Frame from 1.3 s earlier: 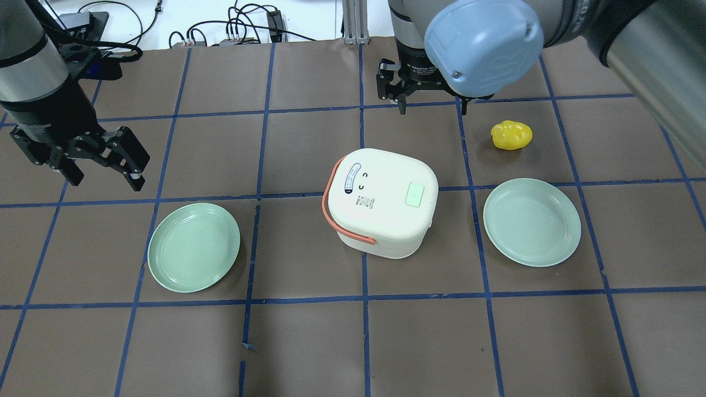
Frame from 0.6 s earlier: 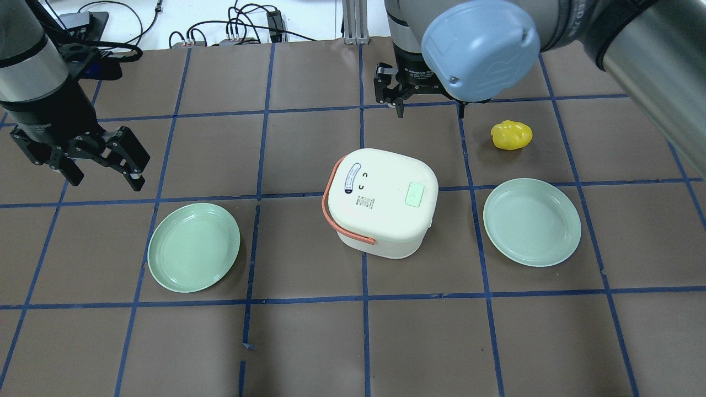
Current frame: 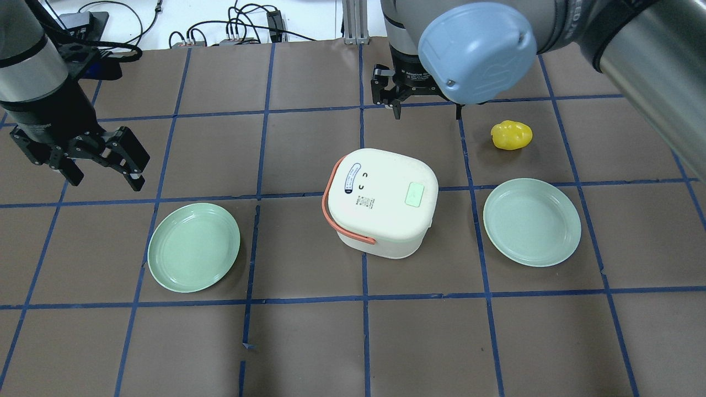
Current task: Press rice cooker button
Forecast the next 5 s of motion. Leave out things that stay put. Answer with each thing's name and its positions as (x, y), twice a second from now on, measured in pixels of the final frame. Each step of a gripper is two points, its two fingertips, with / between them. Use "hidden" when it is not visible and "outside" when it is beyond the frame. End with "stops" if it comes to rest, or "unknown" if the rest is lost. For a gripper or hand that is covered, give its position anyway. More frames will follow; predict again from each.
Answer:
robot's right gripper: (394, 116)/(448, 119) (378, 128)/(430, 131) (390, 170)/(410, 171) (407, 185)/(414, 185) (410, 187)/(420, 186) (415, 197)/(421, 197) (417, 202)/(421, 202) (416, 200)/(421, 200) (418, 190)/(426, 190) (440, 120)/(470, 118) (456, 102)/(513, 100)

